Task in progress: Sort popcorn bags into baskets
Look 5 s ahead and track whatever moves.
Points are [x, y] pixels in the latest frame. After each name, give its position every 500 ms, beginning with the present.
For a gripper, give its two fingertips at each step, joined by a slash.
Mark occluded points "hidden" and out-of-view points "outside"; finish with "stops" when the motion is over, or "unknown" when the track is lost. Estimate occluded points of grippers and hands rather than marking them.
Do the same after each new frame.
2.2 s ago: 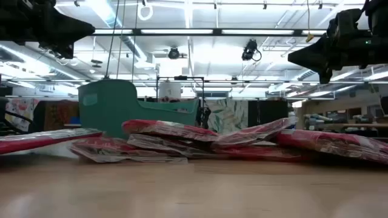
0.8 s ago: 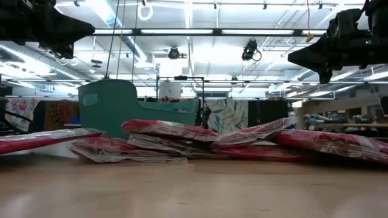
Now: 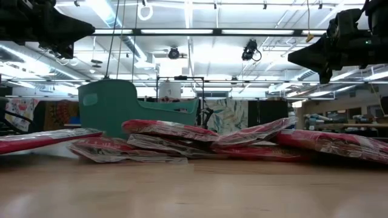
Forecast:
robot's left gripper: [93, 29]/[92, 27] [93, 29]/[92, 27] [93, 29]/[92, 28] [93, 29]/[92, 28] [93, 29]/[92, 27] [93, 29]/[92, 27] [93, 29]/[92, 27] [93, 21]/[92, 19] [95, 29]/[94, 28] [92, 18]/[92, 18] [94, 19]/[93, 19]
robot's right gripper: [286, 57]/[286, 60] [286, 57]/[286, 60] [286, 57]/[286, 60] [286, 57]/[286, 60] [287, 43]/[287, 45] [282, 2]/[280, 6] [236, 19]/[236, 22] [214, 45]/[215, 48] [204, 54]/[205, 56] [196, 64]/[196, 65] [224, 90]/[224, 90]

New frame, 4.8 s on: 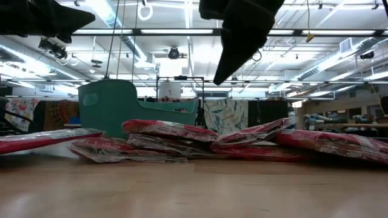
red popcorn bag: [253, 133] [253, 133] [253, 133] [249, 134] [245, 136] [233, 112] [216, 88] [182, 63] [164, 78] hidden hidden
red popcorn bag: [170, 130] [170, 130] [170, 130] [172, 130] [173, 130] [167, 123] [170, 133] stops
robot's left gripper: [93, 18]/[92, 17] [95, 21]/[94, 20] [95, 22]/[95, 21] [95, 22]/[95, 21] [95, 22]/[95, 21] [95, 22]/[95, 21] [96, 24]/[95, 24] stops
robot's right gripper: [216, 84]/[216, 85] [226, 97]/[223, 96] [255, 121]/[238, 110] [273, 144]/[251, 128] [253, 137]/[249, 133] [239, 89]/[239, 88] [218, 50]/[218, 50] [191, 34]/[191, 34] [175, 55]/[175, 56] [139, 66]/[142, 70] [158, 59]/[161, 64]

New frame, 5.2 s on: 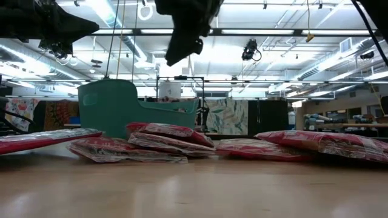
robot's right gripper: [168, 59]/[170, 65] [237, 76]/[237, 81] [308, 107]/[302, 106] [371, 104]/[365, 103] outside/[385, 106] outside/[382, 103] outside outside outside outside outside

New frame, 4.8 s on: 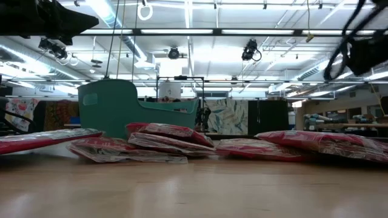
red popcorn bag: hidden hidden hidden [335, 98] [228, 66] [173, 60] hidden hidden hidden hidden hidden
robot's left gripper: [96, 21]/[96, 21] [96, 21]/[96, 21] [96, 21]/[96, 21] [96, 22]/[96, 21] [96, 25]/[96, 25] [97, 28]/[96, 27] [97, 28]/[96, 28] [97, 31]/[97, 30] [97, 28]/[96, 27] [96, 24]/[96, 23] [96, 22]/[96, 21]
robot's right gripper: outside outside outside [360, 85]/[360, 85] [214, 52]/[214, 52] [164, 64]/[164, 64] [156, 85]/[161, 83] [156, 81]/[161, 81] [213, 105]/[216, 105] [230, 104]/[229, 103] [260, 135]/[257, 128]

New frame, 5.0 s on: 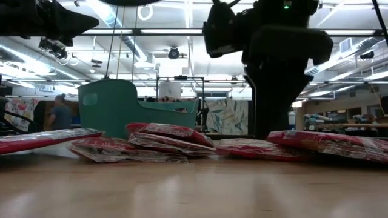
red popcorn bag: [332, 145] [332, 145] [332, 145] [332, 145] [335, 147] [327, 144] [275, 109] [193, 75] [163, 71] hidden hidden
red popcorn bag: [264, 150] [264, 150] [264, 150] [264, 150] [267, 150] [256, 150] [252, 150] stops
robot's left gripper: [96, 22]/[96, 21] [96, 19]/[95, 18] [95, 18]/[95, 18] [95, 17]/[95, 17] [95, 18]/[95, 17] [95, 17]/[95, 17] [96, 19]/[95, 18] [97, 31]/[96, 30] [84, 11]/[82, 10] stops
robot's right gripper: [260, 135]/[257, 128] [264, 115]/[270, 107] [288, 114]/[308, 105] [276, 131]/[300, 123] [304, 149]/[319, 139] [312, 144]/[313, 144] [264, 94]/[264, 94] [187, 68]/[187, 67] [161, 72]/[160, 71] [154, 90]/[153, 89] [162, 93]/[157, 85]

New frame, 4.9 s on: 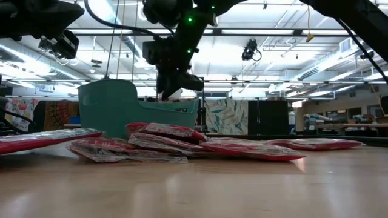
red popcorn bag: [313, 144] [313, 144] [313, 144] [313, 144] [313, 144] [313, 144] [313, 144] [313, 144] [306, 142] [285, 130] [247, 102]
robot's left gripper: [84, 13]/[83, 11] [89, 18]/[88, 17] [96, 25]/[95, 24] [95, 18]/[95, 17] [95, 17]/[94, 16] [95, 20]/[95, 19] [96, 25]/[95, 24] [96, 30]/[95, 29] stops
robot's right gripper: [162, 98]/[158, 92] [149, 77]/[146, 68] [180, 89]/[179, 84] [267, 106]/[260, 98] [321, 119]/[310, 110] [345, 145]/[332, 137] [345, 133]/[332, 127] [349, 151]/[335, 144] [334, 150]/[333, 149] [301, 127]/[301, 127] [258, 91]/[258, 91]

